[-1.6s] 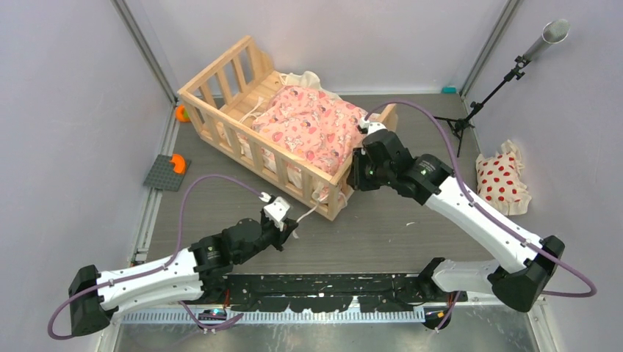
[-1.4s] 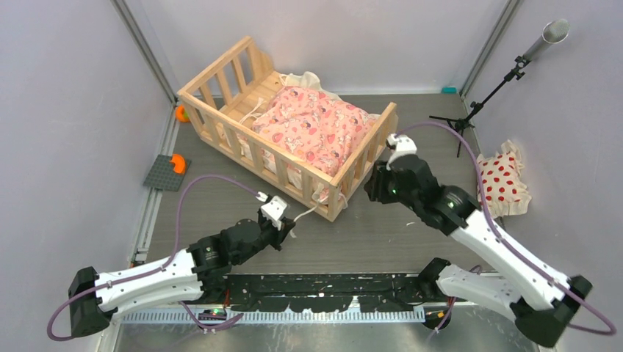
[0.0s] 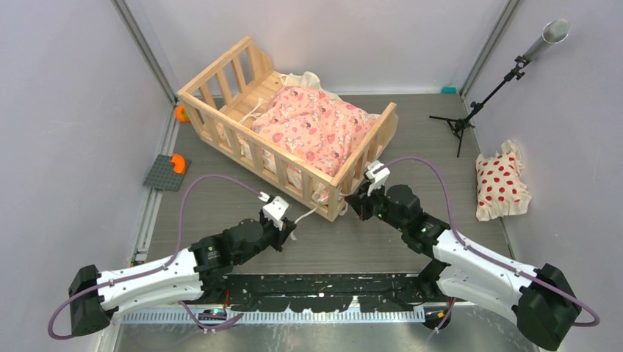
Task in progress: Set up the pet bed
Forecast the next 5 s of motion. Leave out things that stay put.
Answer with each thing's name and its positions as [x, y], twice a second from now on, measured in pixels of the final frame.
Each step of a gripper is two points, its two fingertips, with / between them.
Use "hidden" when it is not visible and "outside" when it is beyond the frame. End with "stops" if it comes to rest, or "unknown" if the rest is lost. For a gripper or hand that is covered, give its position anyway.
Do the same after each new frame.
robot's left gripper: [295, 223]/[295, 224] [297, 226]/[298, 226] [300, 234]/[301, 235] [310, 240]/[310, 241] [323, 236]/[323, 236] [331, 235]/[332, 236] [327, 232]/[334, 237] [327, 234]/[331, 237] [332, 237]/[341, 245] [316, 234]/[336, 251] [313, 231]/[330, 244]
robot's right gripper: [347, 197]/[348, 197] [359, 204]/[359, 203] [362, 219]/[362, 219] [350, 231]/[350, 231] [336, 226]/[336, 226] [328, 223]/[329, 223] [331, 226]/[331, 226] [332, 229]/[332, 229] [328, 228]/[328, 229] [330, 228]/[330, 228] [335, 229]/[335, 229]

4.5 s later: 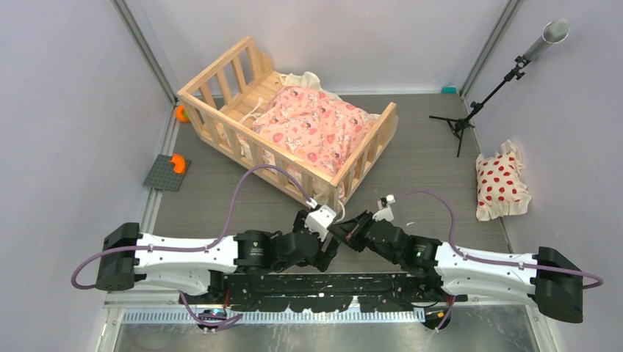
robot's left gripper: [316, 234]/[336, 251] [312, 231]/[329, 244] [308, 231]/[324, 243] [313, 229]/[330, 242] [321, 238]/[324, 240] [322, 243]/[322, 243] [326, 251]/[326, 251] [323, 256]/[327, 260] [318, 252]/[326, 261] [287, 234]/[300, 245] [294, 233]/[306, 246]
robot's right gripper: [330, 228]/[330, 228] [336, 229]/[336, 229] [345, 231]/[345, 232] [354, 226]/[354, 226] [355, 225]/[355, 225] [350, 226]/[351, 227] [326, 225]/[326, 225] [323, 226]/[323, 226] [318, 226]/[318, 227] stops

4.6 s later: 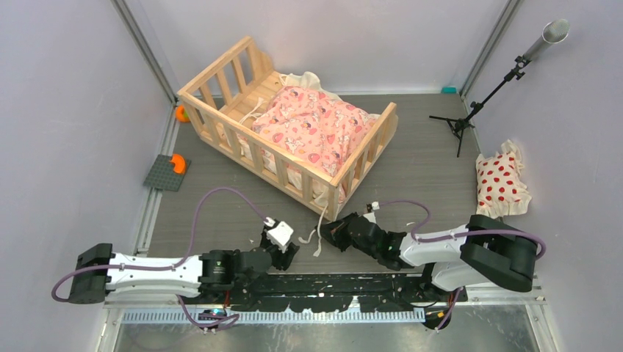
robot's left gripper: [286, 234]/[299, 245] [297, 232]/[308, 245] [301, 230]/[311, 243] [306, 227]/[314, 237] [304, 228]/[311, 238] [306, 232]/[307, 234] [307, 227]/[307, 227] [310, 235]/[310, 236] [317, 242]/[318, 243] stops
robot's right gripper: [317, 227]/[317, 227] [317, 227]/[317, 228] [317, 228]/[317, 228] [315, 228]/[316, 228] [316, 227]/[316, 227] [316, 227]/[316, 228] [326, 226]/[330, 231] [339, 220]/[344, 224] [339, 225]/[347, 227] [330, 225]/[339, 226] [327, 223]/[334, 225]

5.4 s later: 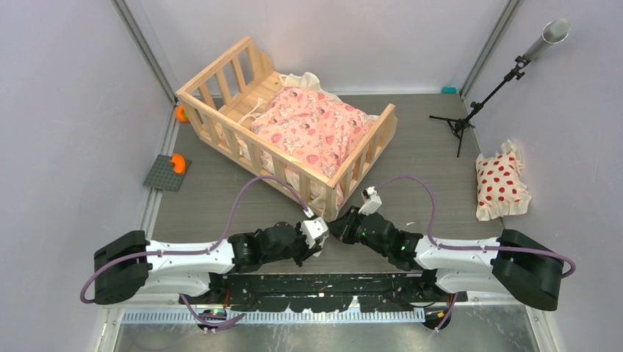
robot's left gripper: [321, 246]/[321, 247] [328, 237]/[328, 238] [340, 229]/[340, 230] [338, 218]/[339, 218] [339, 220]/[340, 220] [339, 219]/[340, 219] [342, 212]/[342, 212] [344, 210]/[344, 210] [342, 209]/[343, 210] [338, 207]/[339, 207] [336, 211]/[336, 211]
robot's right gripper: [327, 224]/[328, 224] [336, 221]/[337, 221] [339, 220]/[339, 220] [338, 223]/[339, 223] [338, 224]/[338, 224] [335, 224]/[335, 224] [335, 221]/[335, 221] [336, 223]/[337, 223] [339, 225]/[340, 225] [346, 228]/[354, 228] [339, 222]/[349, 221]

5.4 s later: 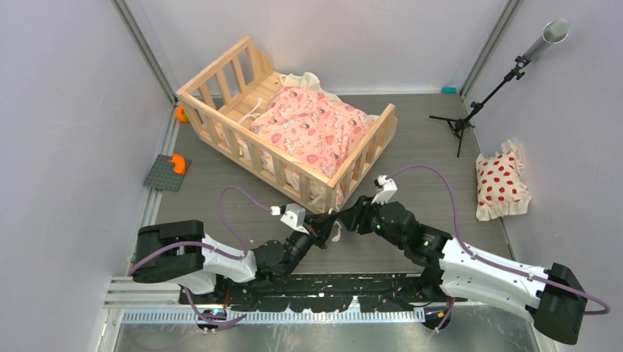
robot's right gripper: [338, 214]/[348, 213] [335, 217]/[343, 215] [334, 215]/[339, 213] [335, 215]/[335, 215] [329, 226]/[329, 226] [327, 232]/[327, 232] [328, 233]/[328, 233] [329, 234]/[329, 234] stops

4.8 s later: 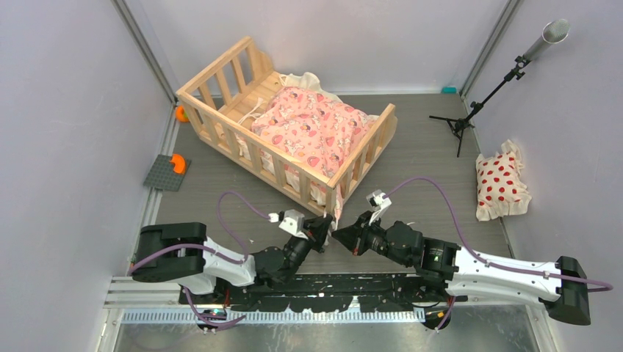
robot's left gripper: [330, 214]/[331, 214] [333, 219]/[334, 220] [330, 221]/[331, 222] [328, 222]/[333, 225] [329, 223]/[333, 225] [323, 220]/[333, 227] [326, 220]/[335, 226] [327, 219]/[337, 226] [330, 222]/[336, 226] [332, 216]/[333, 216] [337, 209]/[338, 210]

